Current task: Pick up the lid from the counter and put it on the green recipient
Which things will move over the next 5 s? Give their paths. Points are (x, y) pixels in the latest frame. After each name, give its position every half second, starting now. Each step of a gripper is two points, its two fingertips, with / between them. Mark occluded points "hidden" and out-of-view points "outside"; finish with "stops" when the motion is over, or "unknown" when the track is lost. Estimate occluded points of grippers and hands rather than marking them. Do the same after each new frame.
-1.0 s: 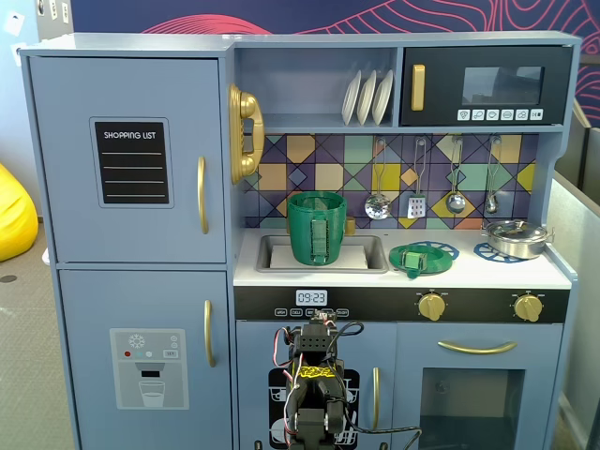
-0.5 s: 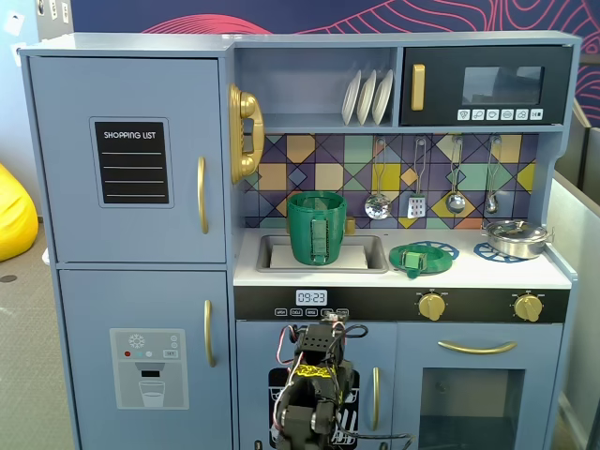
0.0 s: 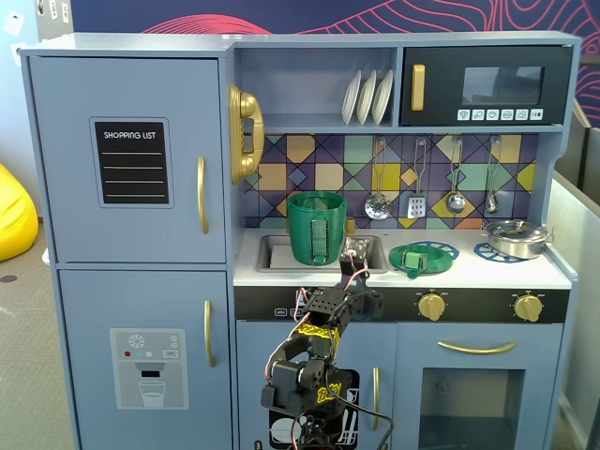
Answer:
green round lid: (421, 260) (421, 260) (421, 260) (421, 260) (421, 260) (406, 239) (357, 191) (323, 188) (317, 193) (316, 197) (317, 199)
black robot gripper: (364, 300)/(376, 301) (382, 278)/(399, 279) (397, 262)/(420, 264) (404, 261)/(427, 263) (409, 260)/(428, 262) (394, 239)/(409, 241) (349, 192)/(365, 193) (317, 190)/(334, 191) (311, 194)/(329, 194) (310, 198)/(329, 198) (309, 204)/(335, 204)

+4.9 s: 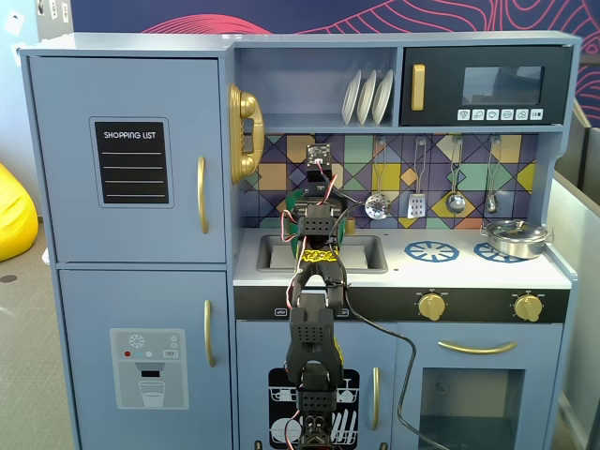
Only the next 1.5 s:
black robot gripper: (309, 201)/(335, 201) (308, 219)/(335, 219) (313, 307)/(329, 307) (319, 350)/(327, 350)

